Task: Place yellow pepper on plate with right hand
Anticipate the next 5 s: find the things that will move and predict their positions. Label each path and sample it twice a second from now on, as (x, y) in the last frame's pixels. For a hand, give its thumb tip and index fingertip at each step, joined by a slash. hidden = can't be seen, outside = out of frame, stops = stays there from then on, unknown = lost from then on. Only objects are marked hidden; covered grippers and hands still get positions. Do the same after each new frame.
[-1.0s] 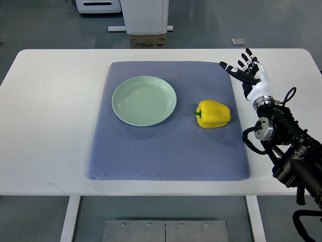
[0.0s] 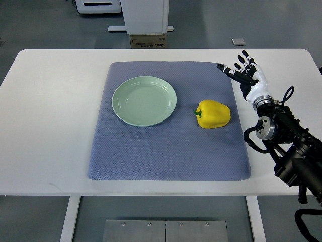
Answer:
white and black robot hand: (218, 65)/(243, 51) (220, 62)/(243, 47) (224, 65)/(245, 49) (228, 64)/(248, 47) (226, 70)/(243, 47) (220, 81)/(231, 48) (215, 94)/(218, 54) (212, 111)/(204, 69) (212, 125)/(198, 83) (212, 128)/(198, 92) (211, 126)/(198, 98)

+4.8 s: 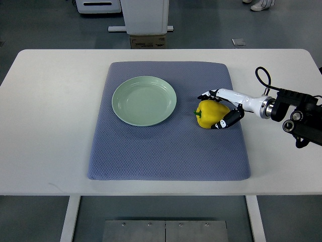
yellow bell pepper: (213, 114) (211, 112) (189, 103) (166, 94) (149, 89) (151, 98) (153, 103) (154, 104) stops
white and black robot hand: (211, 127)/(198, 98) (208, 123)/(198, 98) (186, 115)/(176, 89) (163, 106)/(153, 79) (145, 101)/(135, 74) (148, 110)/(138, 84) (148, 109)/(139, 79) (145, 102)/(138, 65) (142, 95)/(138, 51) (170, 71)/(181, 32) (201, 57)/(224, 31)

